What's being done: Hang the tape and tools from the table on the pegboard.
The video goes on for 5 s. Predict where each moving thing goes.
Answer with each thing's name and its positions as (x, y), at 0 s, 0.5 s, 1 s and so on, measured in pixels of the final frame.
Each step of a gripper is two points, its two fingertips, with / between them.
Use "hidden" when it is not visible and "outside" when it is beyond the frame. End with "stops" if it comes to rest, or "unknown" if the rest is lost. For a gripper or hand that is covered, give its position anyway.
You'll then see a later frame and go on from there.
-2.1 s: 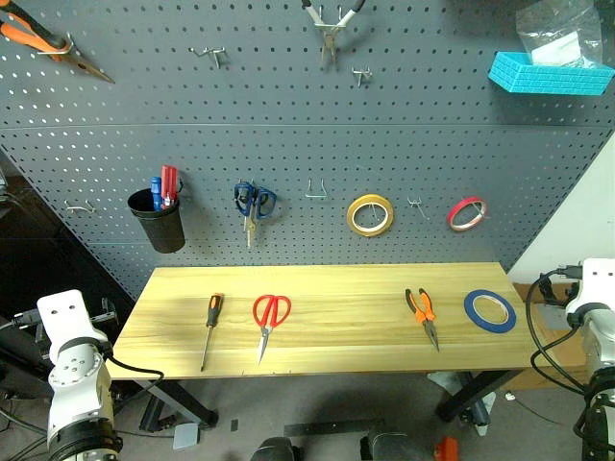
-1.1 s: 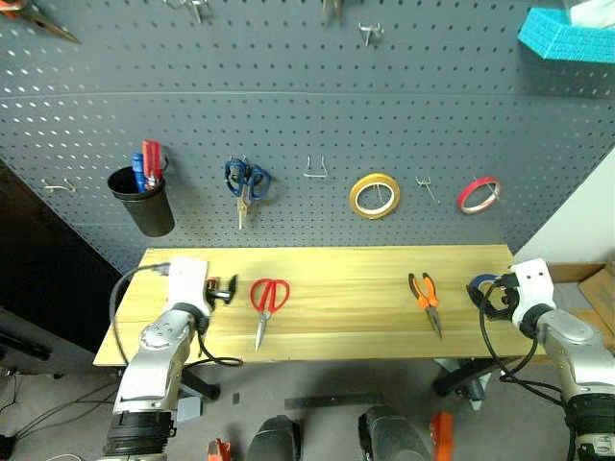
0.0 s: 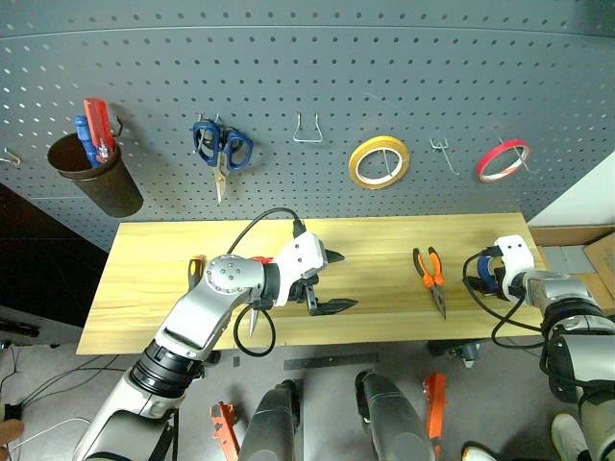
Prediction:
blue tape roll: (503, 272) (492, 273) (486, 254) (466, 183) (450, 163) (435, 161) (428, 160) (425, 161) (426, 161) (429, 162) (430, 165)
orange and black pliers: (430, 278) (431, 278) (431, 277) (428, 274) (429, 275) (428, 274) (427, 273) (425, 272) (393, 258) (332, 171) (312, 77)
left gripper: (345, 257)/(358, 302) (345, 254)/(358, 298) (352, 232)/(367, 278) (363, 208)/(380, 255) (359, 208)/(377, 254) (335, 225)/(348, 269) (320, 238)/(331, 281) (319, 237)/(333, 278) (290, 227)/(311, 261) (237, 207)/(266, 233) (233, 199)/(264, 226)
right gripper: (466, 279)/(505, 274) (474, 280)/(488, 274) (469, 260)/(481, 256) (440, 201)/(454, 200) (428, 190)/(444, 187) (420, 234)/(456, 232) (415, 267)/(455, 265) (413, 266)/(440, 265) (383, 256)/(402, 254) (323, 179)/(344, 174) (300, 91)/(323, 87)

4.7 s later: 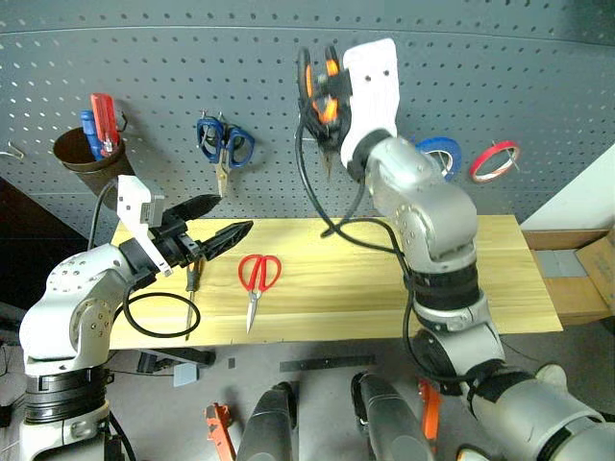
orange and black pliers: (322, 104) (306, 60) (310, 90) (314, 121) (316, 127) stops
red-handled scissors: (258, 283) (258, 283) (260, 283) (261, 283) (261, 283) (261, 283) (261, 280) (253, 254) (239, 214) (232, 178) (234, 164)
left gripper: (221, 197)/(254, 222) (240, 200)/(271, 230) (250, 197)/(281, 226) (261, 193)/(293, 223) (241, 255)/(281, 271) (236, 289)/(273, 296) (245, 295)/(263, 297) (241, 275)/(249, 276) (227, 243)/(236, 245) (220, 212)/(229, 215) (222, 198)/(231, 201)
right gripper: (311, 115)/(333, 110) (293, 75)/(316, 72) (298, 105)/(320, 100) (293, 131)/(351, 119) (290, 207)/(333, 180) (285, 252)/(317, 217) (291, 264)/(317, 227) (302, 267)/(323, 225) (311, 269)/(325, 218) (316, 268)/(327, 213) (309, 250)/(324, 194)

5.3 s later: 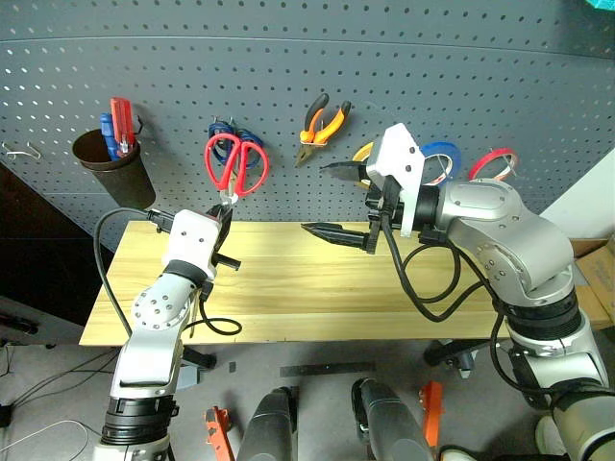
blue tape roll: (430, 168) (429, 166) (428, 164) (426, 161) (426, 155) (428, 155) (438, 160) (439, 165) (436, 169) (433, 173) (417, 188)
orange and black pliers: (320, 129) (318, 127) (315, 125) (312, 122) (308, 116) (310, 115) (324, 119) (328, 123) (326, 127) (325, 131) (318, 153)
red-handled scissors: (235, 171) (230, 168) (224, 163) (217, 159) (209, 156) (212, 154) (227, 152) (233, 154) (235, 157) (236, 159) (238, 180)
black and orange screwdriver: (198, 285) (196, 285) (194, 285) (191, 285) (187, 286) (171, 277) (108, 137) (85, 79) (94, 105) (103, 132) (120, 155)
left gripper: (223, 204)/(233, 207) (206, 226)/(228, 229) (185, 253)/(221, 255) (170, 275)/(213, 276) (178, 274)/(196, 274) (159, 264)/(176, 263) (89, 128)/(120, 127) (50, 53)/(97, 53) (38, 51)/(101, 51) (26, 48)/(106, 48) (163, 176)/(223, 182)
right gripper: (301, 225)/(319, 169) (287, 228)/(309, 178) (270, 235)/(299, 194) (256, 243)/(289, 209) (250, 249)/(277, 211) (240, 238)/(269, 194) (235, 216)/(265, 161) (232, 202)/(264, 146) (233, 192)/(264, 137) (234, 181)/(265, 128) (310, 257)/(336, 216)

